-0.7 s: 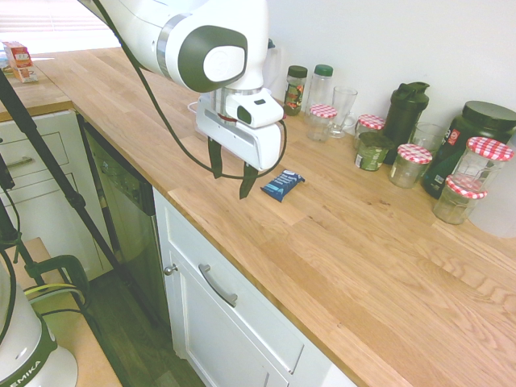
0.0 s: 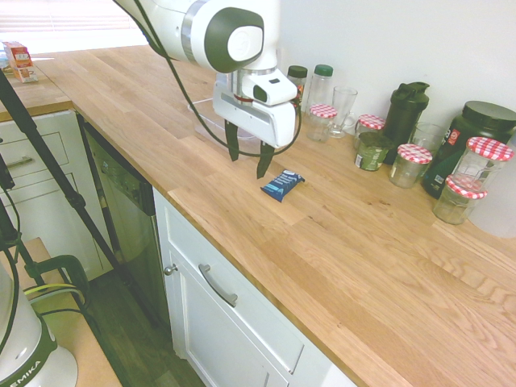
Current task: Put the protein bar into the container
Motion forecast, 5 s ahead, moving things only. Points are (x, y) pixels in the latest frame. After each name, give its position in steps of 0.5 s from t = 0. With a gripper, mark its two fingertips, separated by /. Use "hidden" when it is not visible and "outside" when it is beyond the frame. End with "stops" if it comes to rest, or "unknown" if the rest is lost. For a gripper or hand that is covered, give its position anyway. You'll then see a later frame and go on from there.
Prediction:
blue protein bar: (283, 185) (283, 185) (283, 185) (283, 185) (283, 185) (283, 185) (283, 180) (277, 141) (249, 115) (249, 118) (249, 122)
gripper: (258, 176)/(234, 159) (289, 177)/(266, 162) (299, 186)/(275, 171) (300, 191)/(275, 177) (301, 192)/(276, 178) (297, 190)/(276, 178) (292, 187)/(281, 181) (287, 137)/(275, 132) (256, 110)/(245, 107) (248, 107)/(238, 105) (253, 118)/(244, 116)

